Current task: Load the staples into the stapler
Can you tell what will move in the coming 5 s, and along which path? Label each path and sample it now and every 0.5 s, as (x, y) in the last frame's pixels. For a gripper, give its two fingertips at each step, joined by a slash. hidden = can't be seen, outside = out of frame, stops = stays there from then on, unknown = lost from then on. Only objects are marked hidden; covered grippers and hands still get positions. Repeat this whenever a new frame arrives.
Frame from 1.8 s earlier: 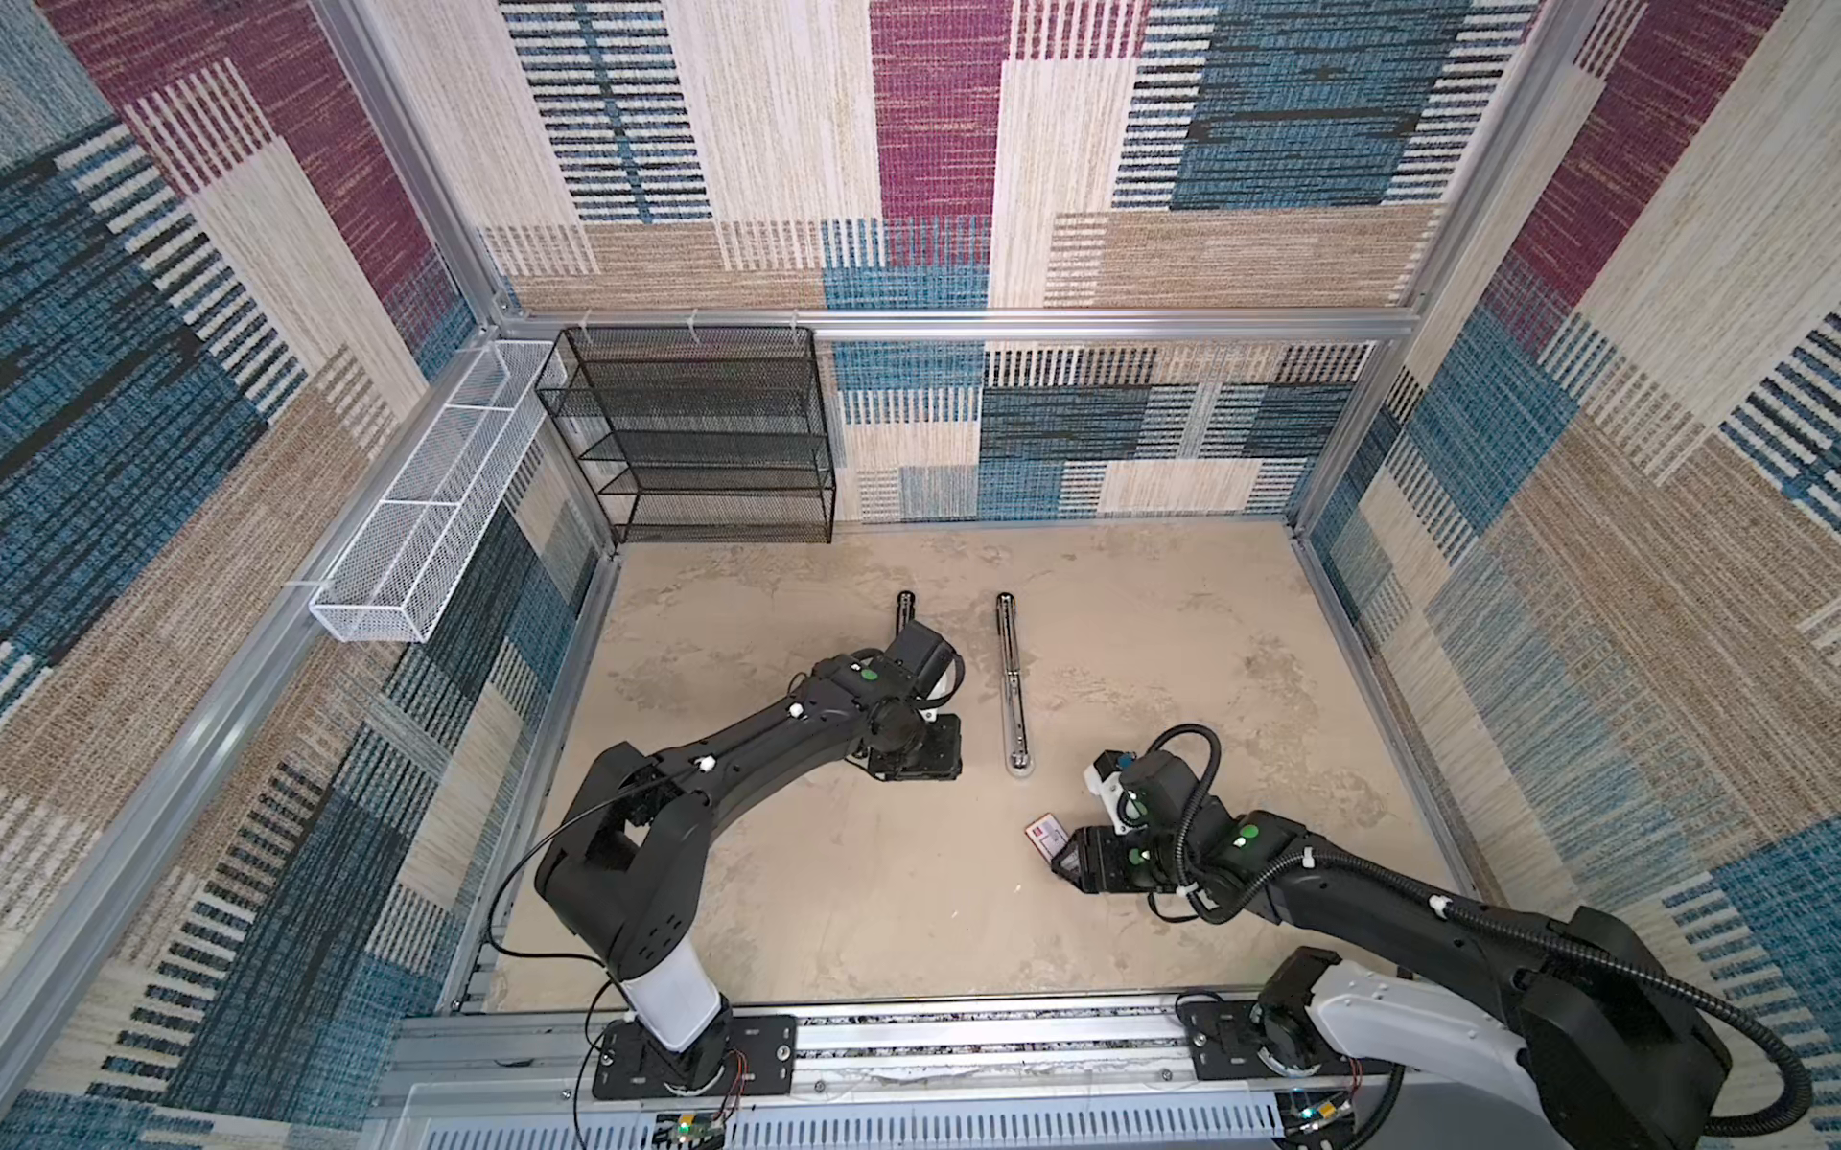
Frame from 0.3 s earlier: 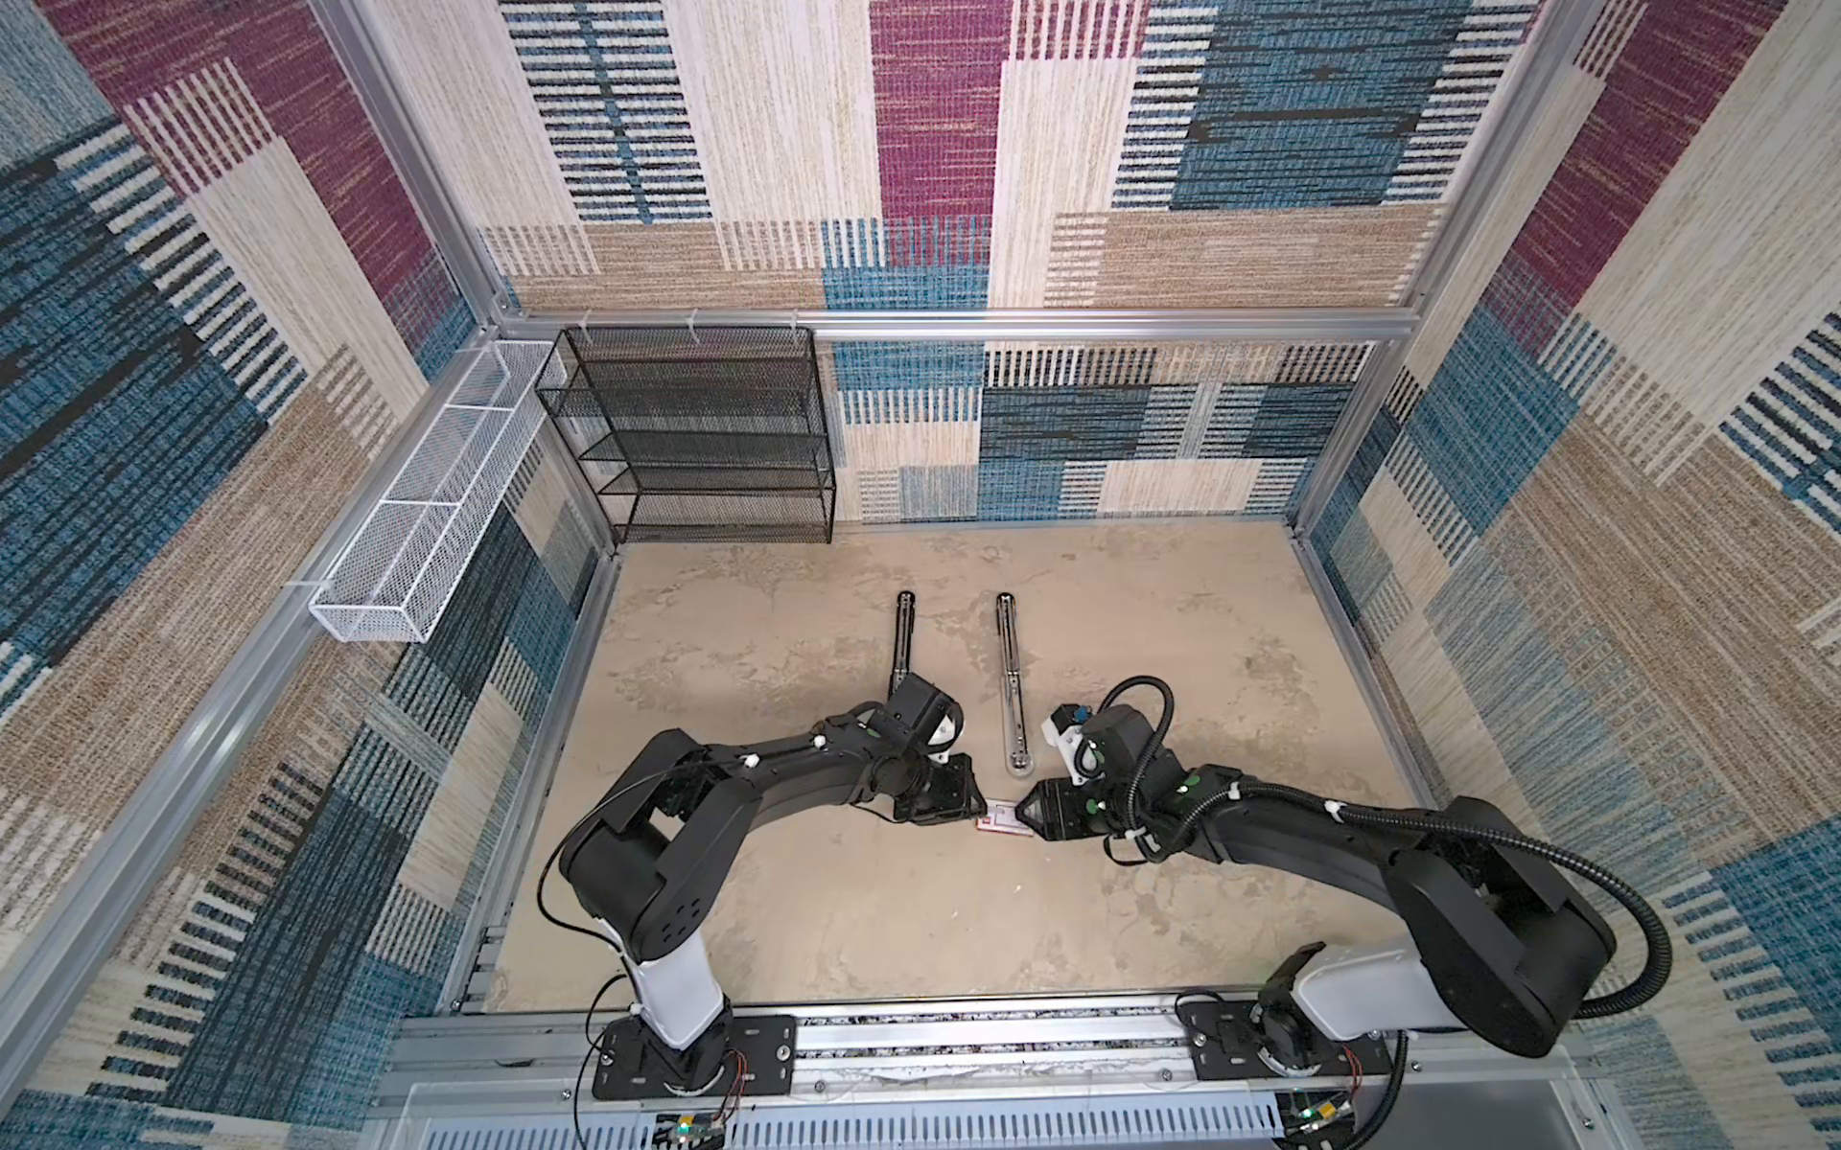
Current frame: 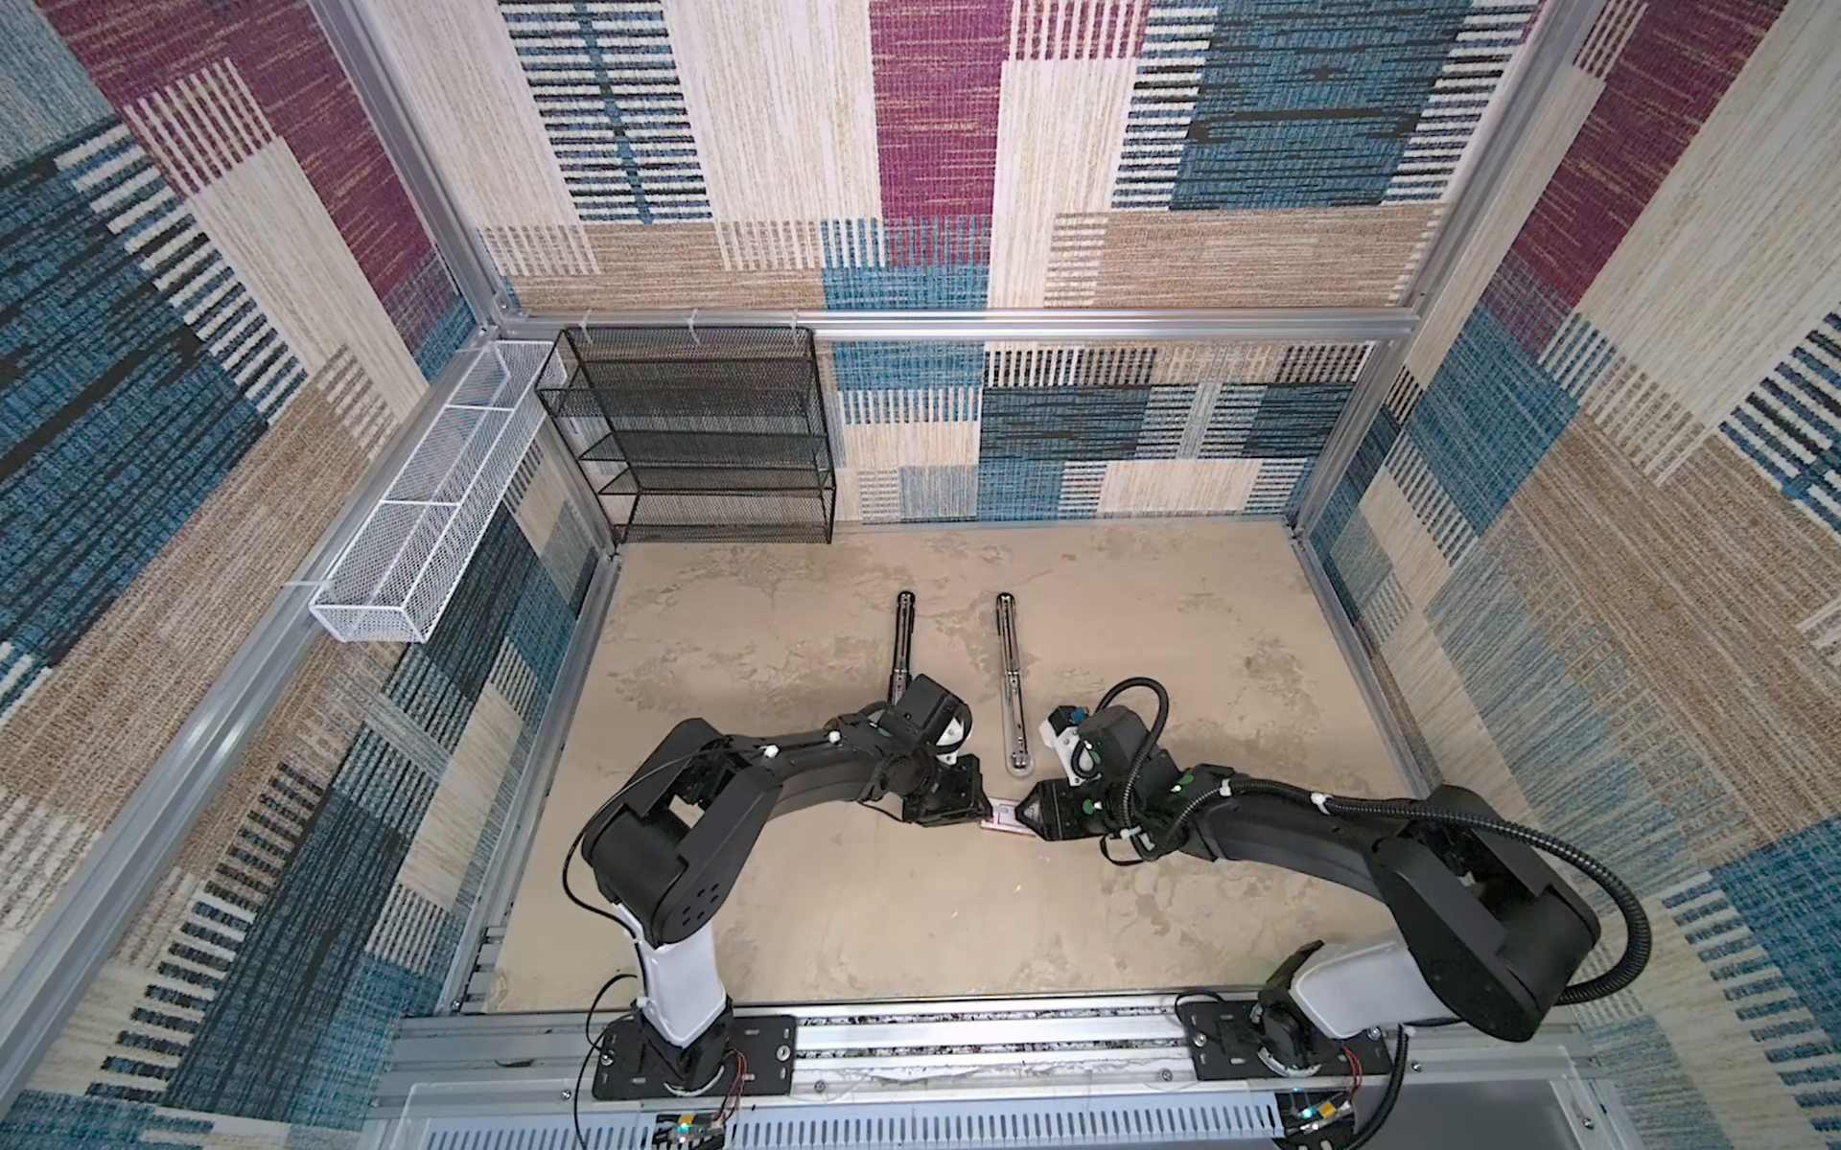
robot's right gripper: (1017, 815)/(1042, 812) (1019, 815)/(1041, 814) (1032, 807)/(1055, 805) (1038, 814)/(1053, 814) (1046, 811)/(1055, 811) (1063, 807)/(1073, 806) (1035, 798)/(1058, 797) (1025, 807)/(1049, 805) (1032, 805)/(1048, 804) (1031, 803)/(1050, 801) (1005, 814)/(1028, 810)

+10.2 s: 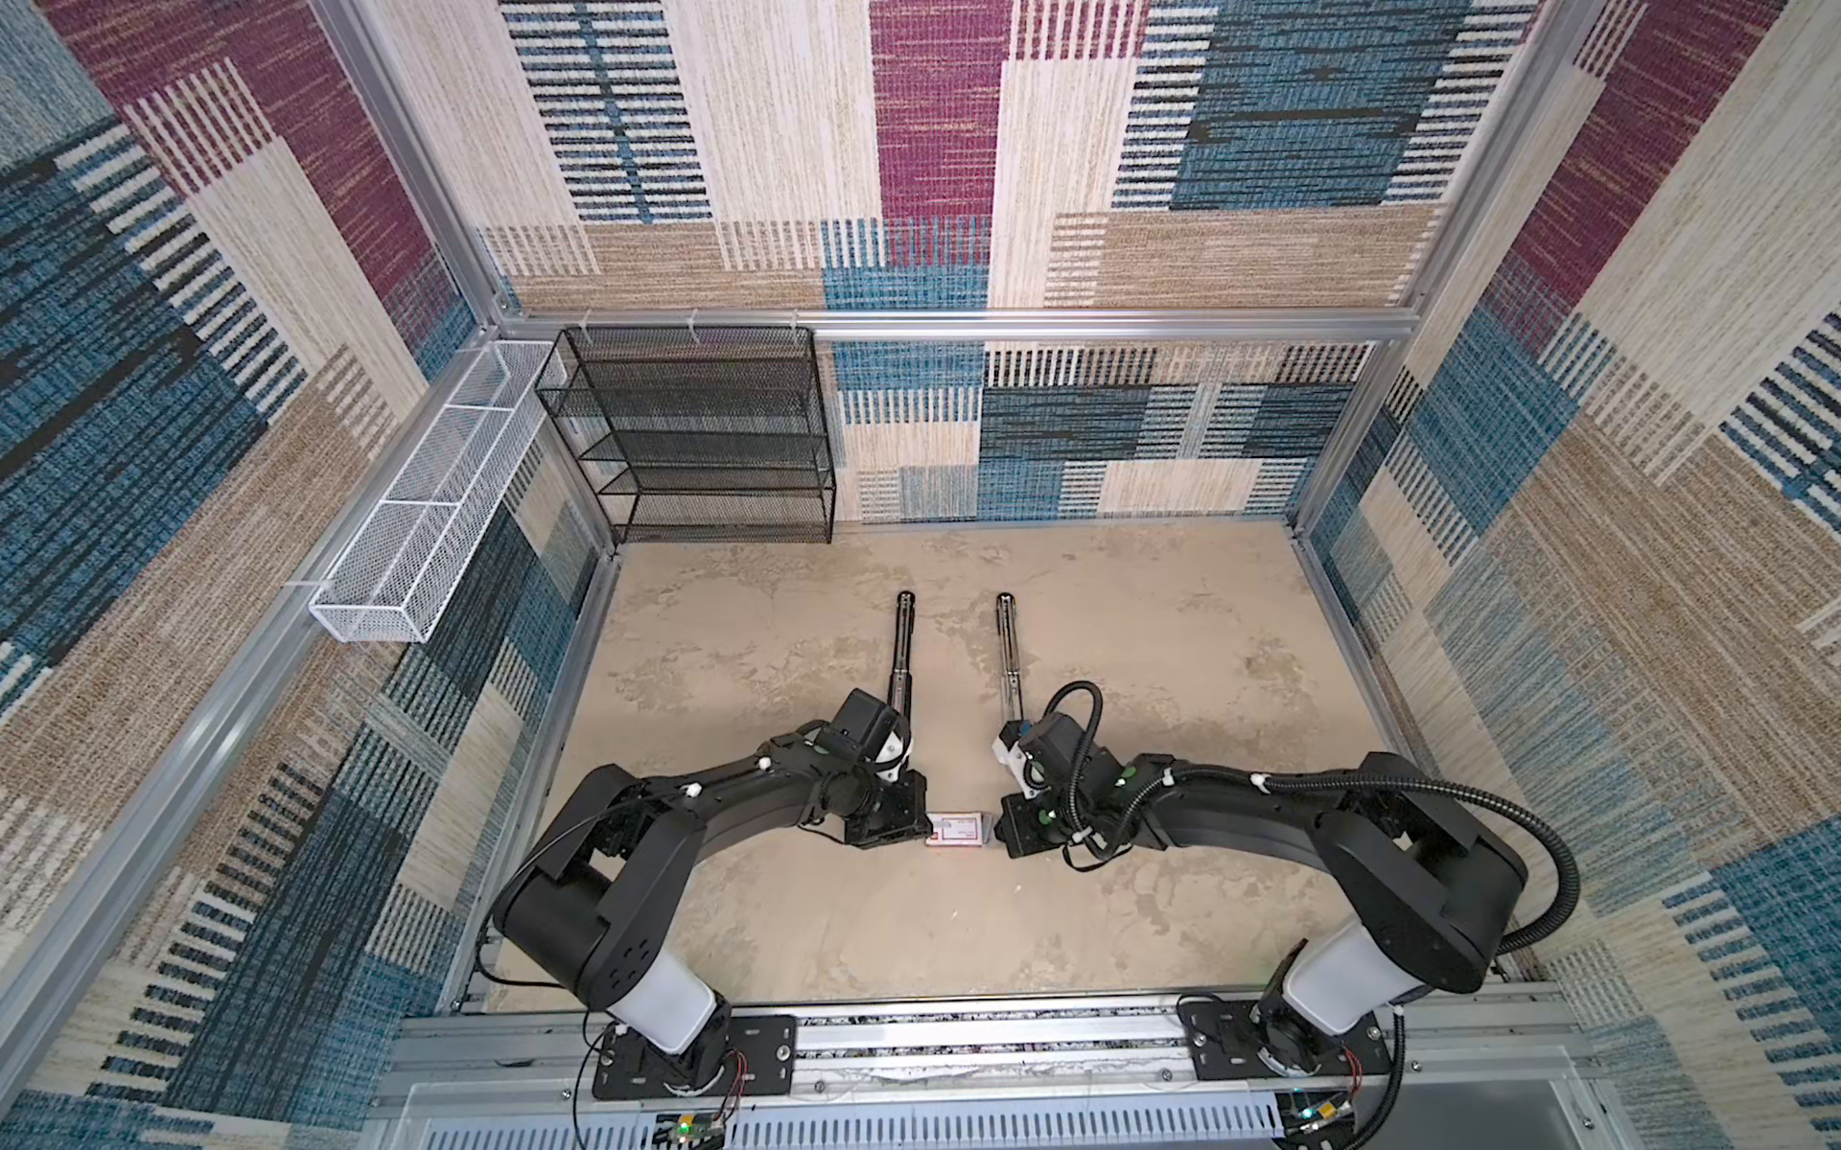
red and white staple box: (961, 828) (958, 828) (948, 826) (937, 824) (929, 823) stops
robot's left gripper: (927, 831)/(929, 831) (920, 833)/(921, 833) (903, 834)/(904, 833) (890, 832)/(891, 831) (879, 827)/(881, 826) (853, 814)/(880, 808) (895, 797)/(923, 794) (959, 809)/(989, 808) (973, 821)/(996, 821) (968, 828)/(988, 829) (968, 829)/(980, 830)
robot's right gripper: (999, 833)/(1000, 833) (1002, 829)/(1003, 829) (1000, 822)/(1001, 822) (991, 825)/(992, 825) (978, 828)/(980, 828) (982, 824)/(1000, 821) (1025, 799)/(1042, 799) (1037, 806)/(1059, 806) stops

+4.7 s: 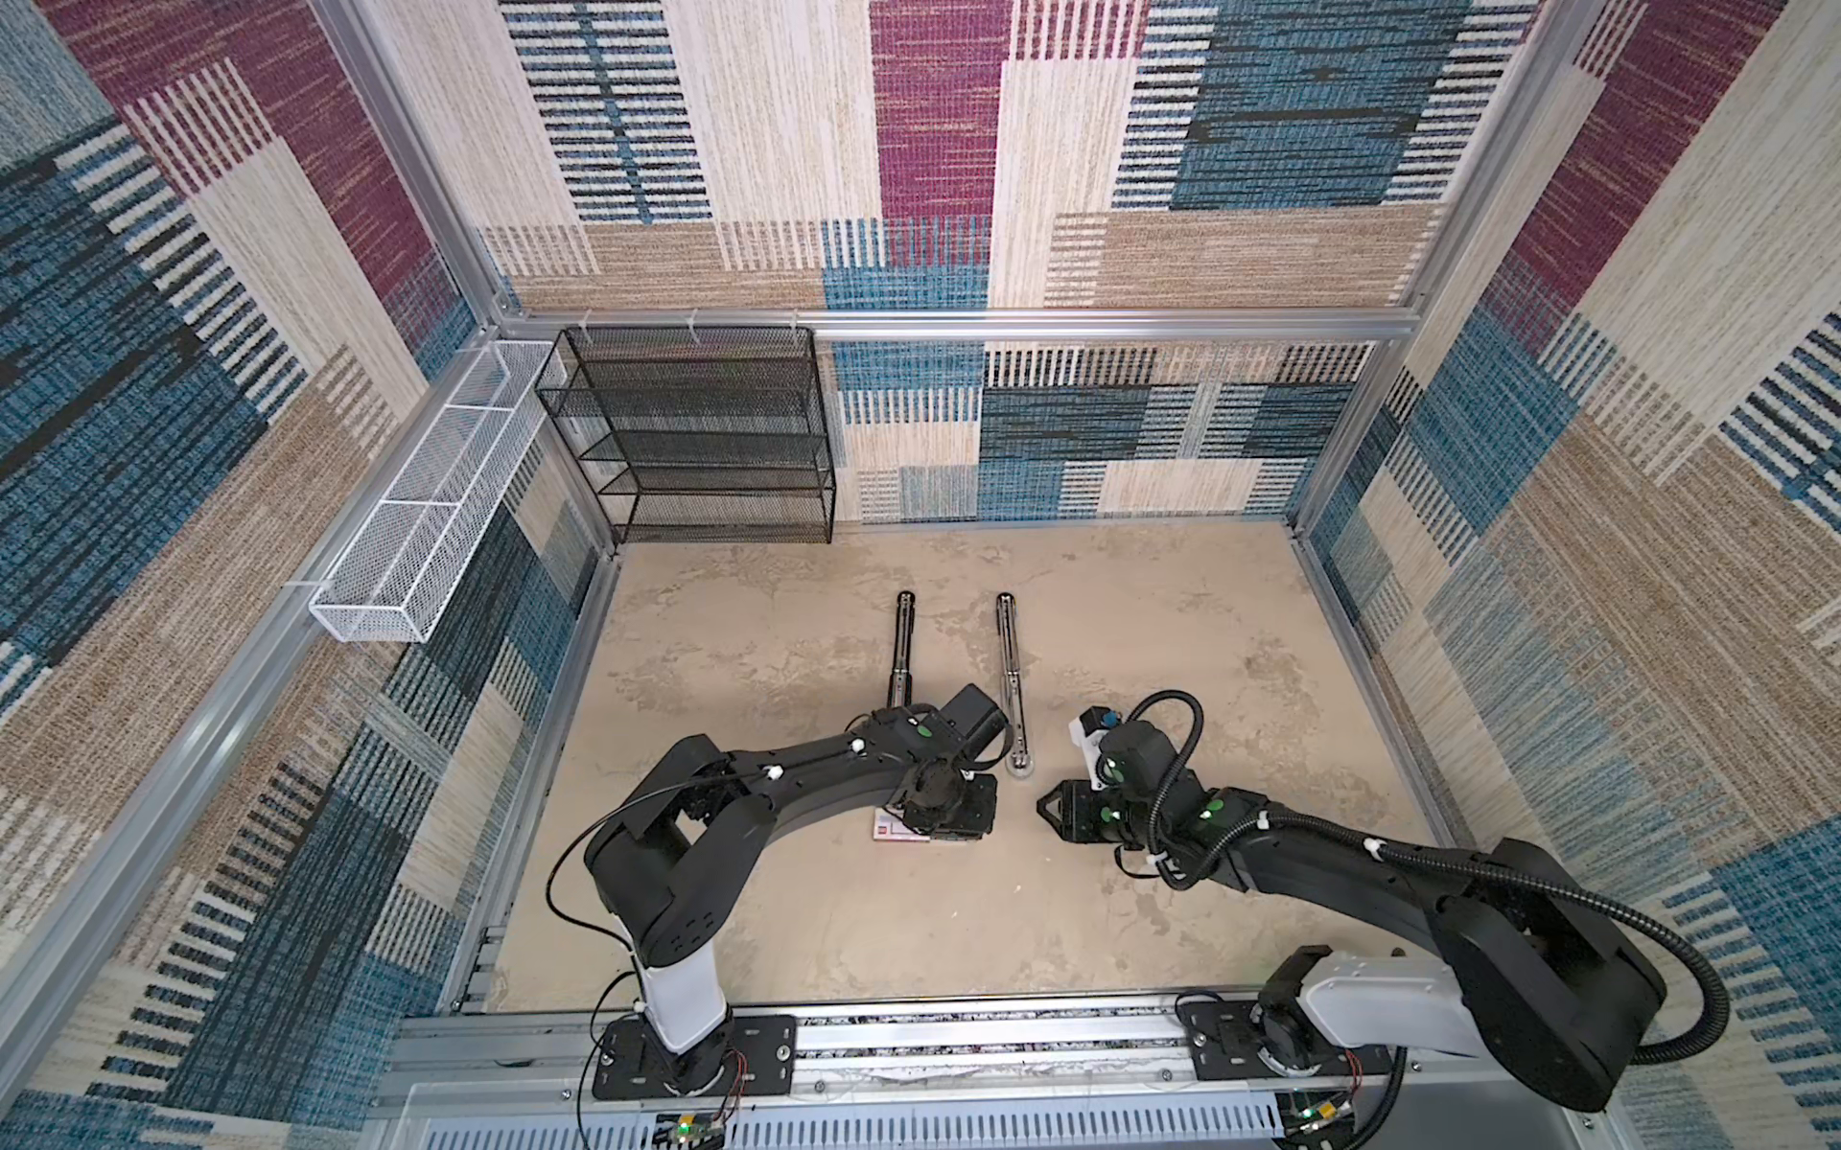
robot's left gripper: (965, 829)/(983, 830) (967, 828)/(978, 829) (961, 826)/(972, 827) (959, 830)/(968, 831) (962, 828)/(973, 829) (967, 828)/(968, 828) (967, 820)/(968, 820) (961, 834)/(963, 835) (955, 853)/(956, 853) (953, 839)/(954, 840) (969, 751)/(970, 752)
robot's right gripper: (1038, 808)/(1058, 808) (1038, 807)/(1058, 808) (1037, 807)/(1057, 807) (1037, 806)/(1056, 806) (1038, 809)/(1058, 809) (1038, 808)/(1058, 808) (1039, 811)/(1058, 811) (1034, 808)/(1053, 809) (1032, 805)/(1051, 805) (1032, 804)/(1050, 804) (1041, 728)/(1057, 729)

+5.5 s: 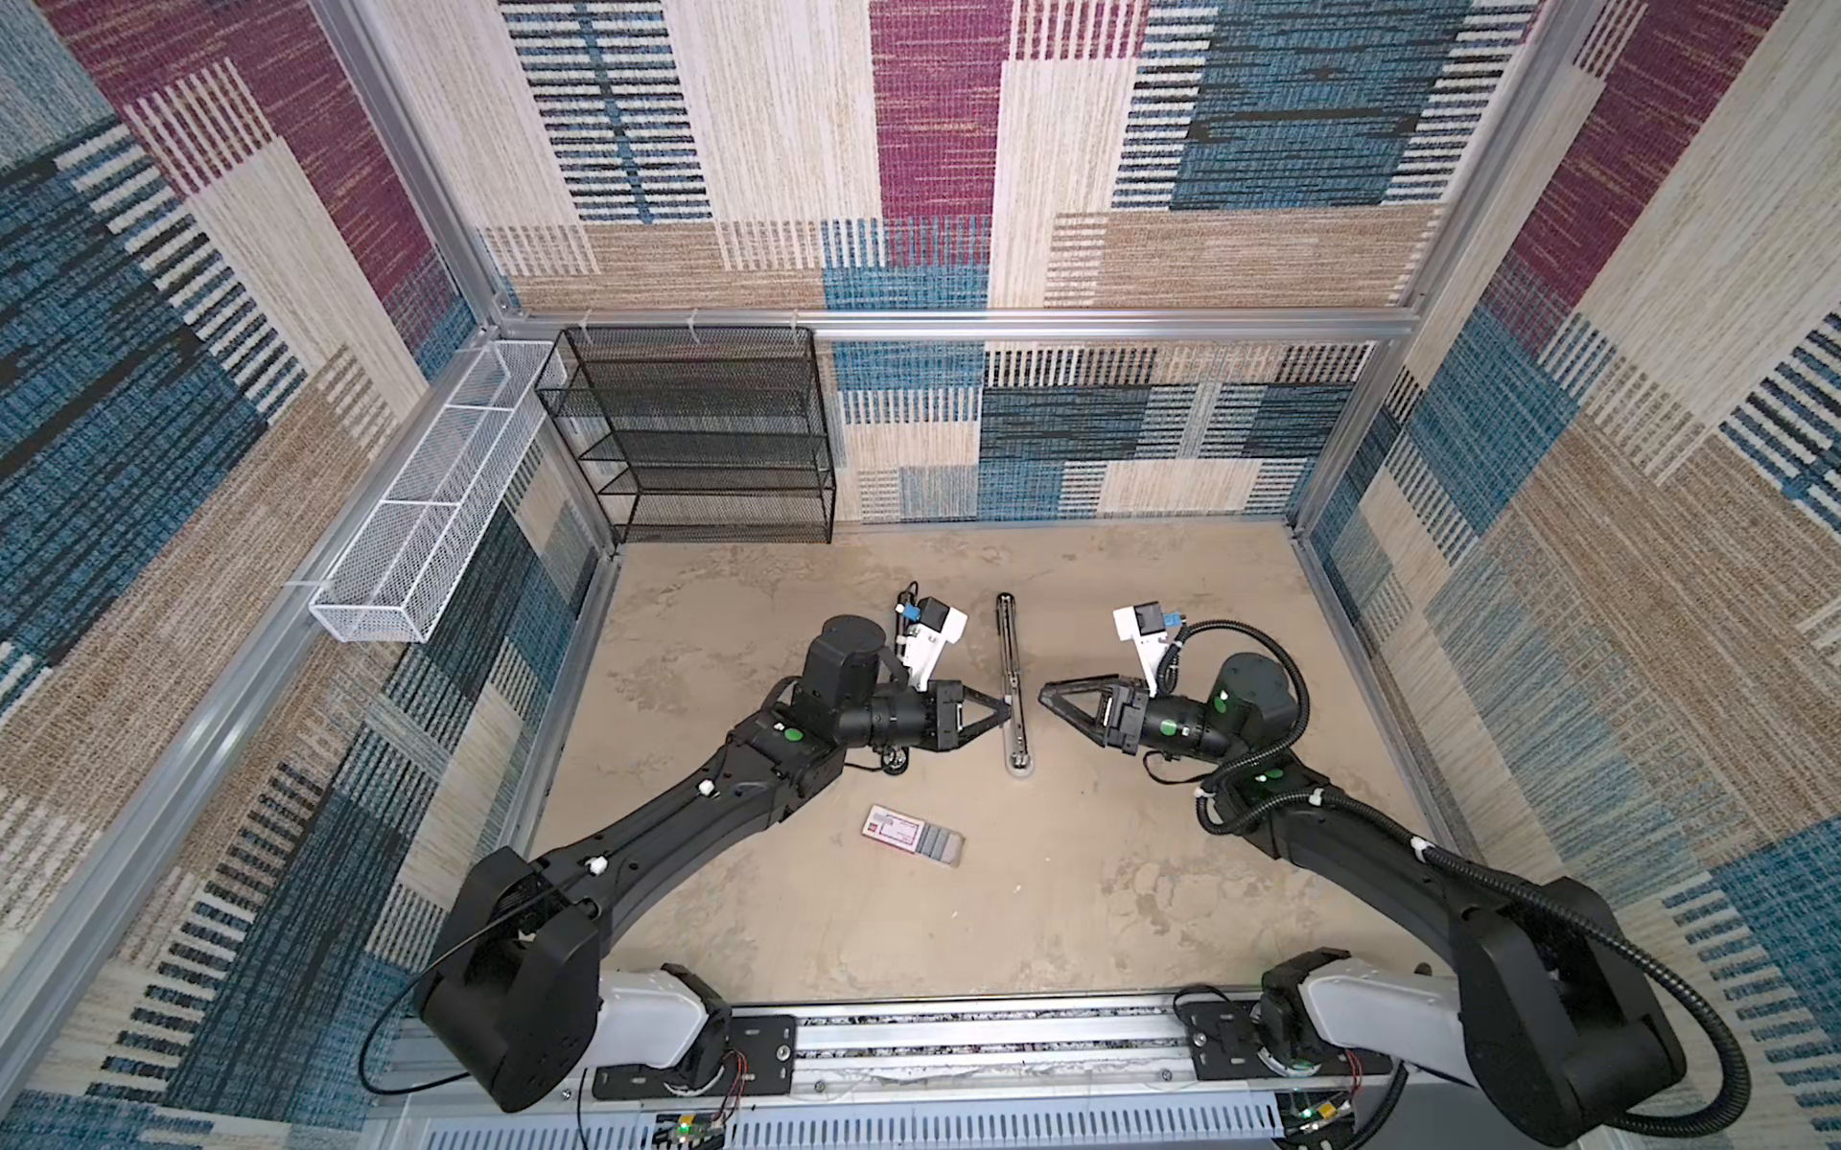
silver staple strip: (1010, 710) (1021, 714) (1033, 719) (1036, 719) (1036, 719) (1036, 719) (1038, 719) (1044, 721) (1057, 726) stops
robot's left gripper: (1007, 712)/(1008, 712) (1025, 708)/(1026, 708) (1035, 719)/(1035, 719) (1037, 720)/(1037, 720) (1039, 722)/(1039, 722) (1040, 723)/(1040, 723) (1036, 726)/(1040, 727) (1002, 719)/(1009, 719) (967, 710)/(985, 705) (980, 676)/(1005, 672) (1002, 731)/(1026, 726)
robot's right gripper: (1042, 695)/(1045, 690) (1046, 700)/(1040, 689) (1047, 703)/(1038, 692) (1044, 706)/(1037, 697) (1041, 706)/(1037, 700) (1040, 704)/(1037, 701) (1039, 703)/(1038, 700) (1041, 694)/(1040, 691) (1061, 687)/(1062, 686) (1071, 716)/(1073, 714) (1070, 710)/(1073, 709)

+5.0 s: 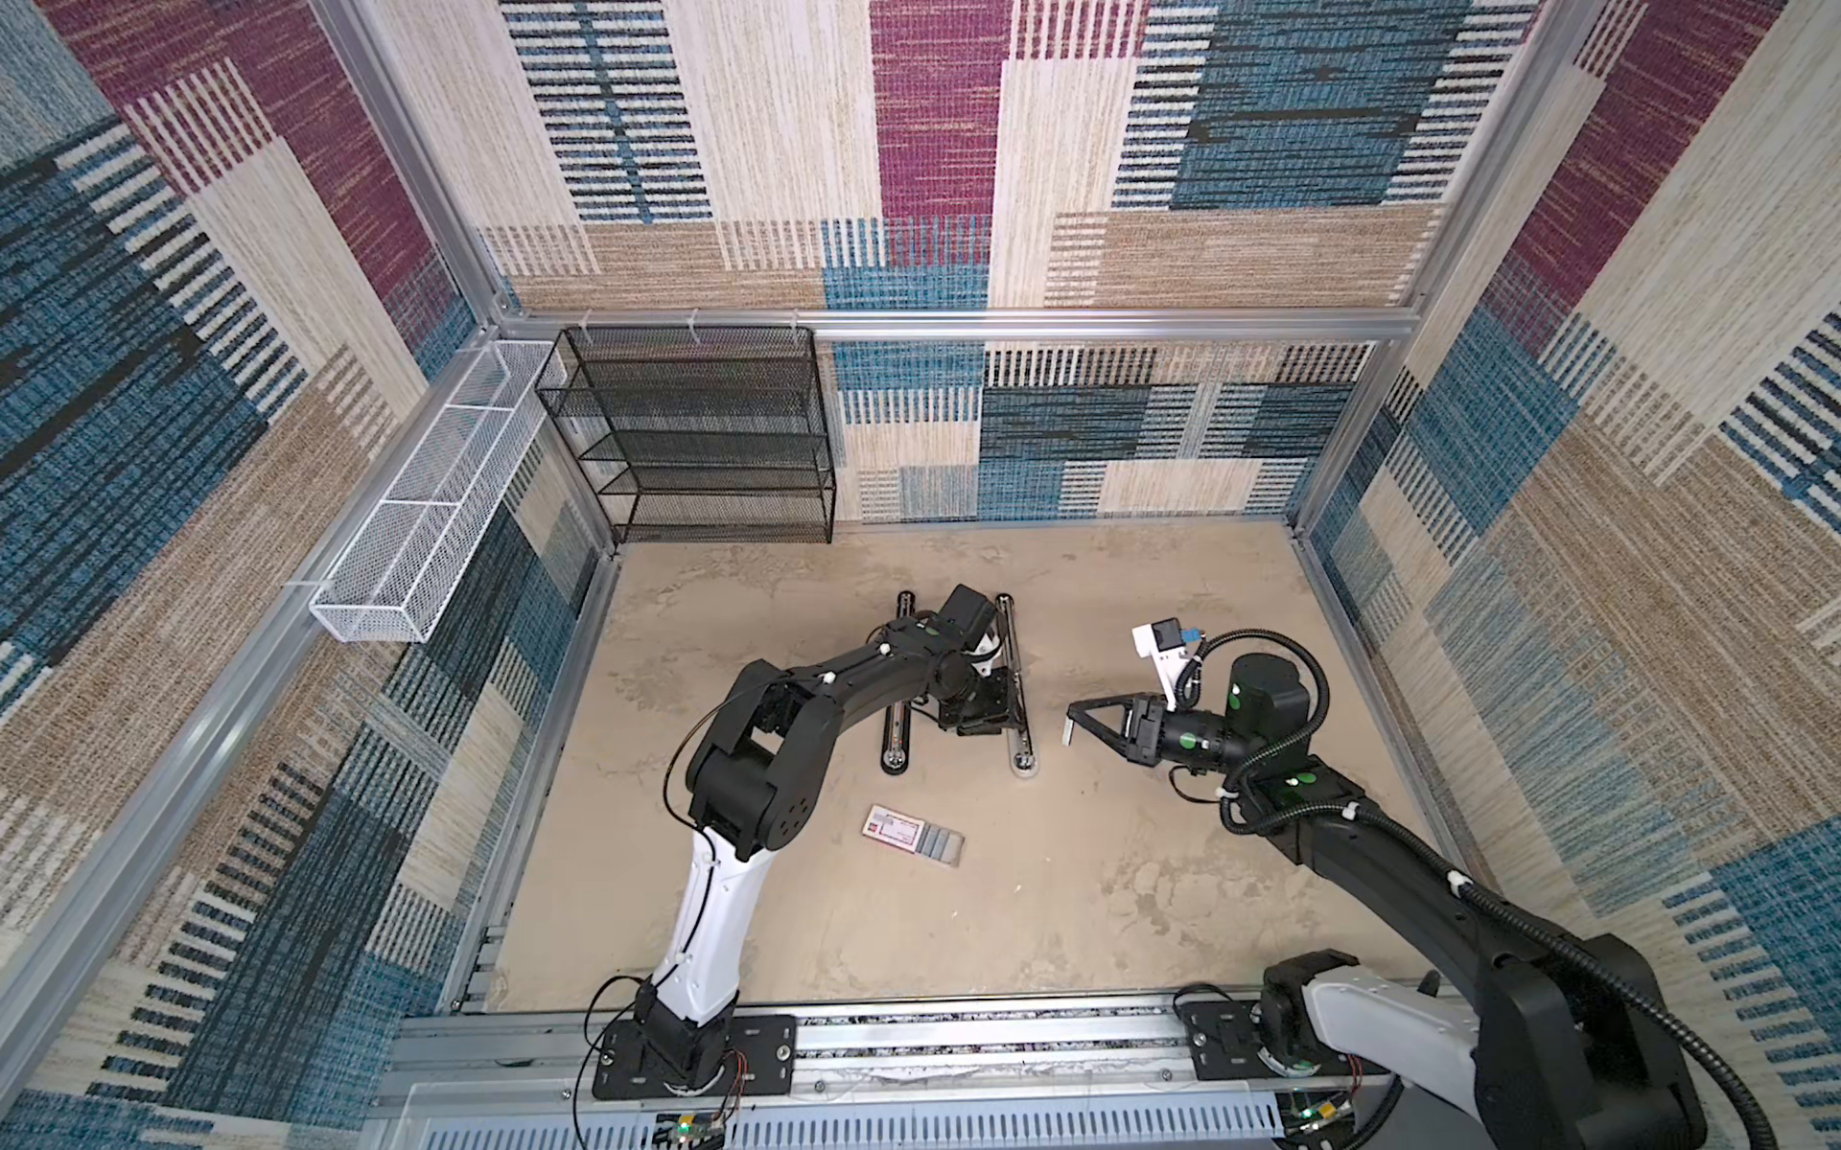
silver staple strip: (1067, 727) (1076, 690) (1056, 655) (1036, 658) (1024, 670) (1019, 677) (1018, 681) (1018, 690) (1021, 699) stops
robot's left gripper: (1002, 731)/(1026, 726) (1017, 740)/(1040, 734) (961, 731)/(986, 725) (955, 743)/(980, 737) (966, 745)/(990, 739) stops
robot's right gripper: (1070, 710)/(1073, 709) (1078, 672)/(1083, 672) (1058, 638)/(1066, 639) (1032, 640)/(1042, 639) (1020, 653)/(1030, 651) (1020, 664)/(1030, 662) (1020, 668)/(1030, 666) (1019, 672)/(1029, 670) (1022, 681)/(1032, 678) (1022, 690)/(1035, 687) (1016, 674)/(1033, 671)

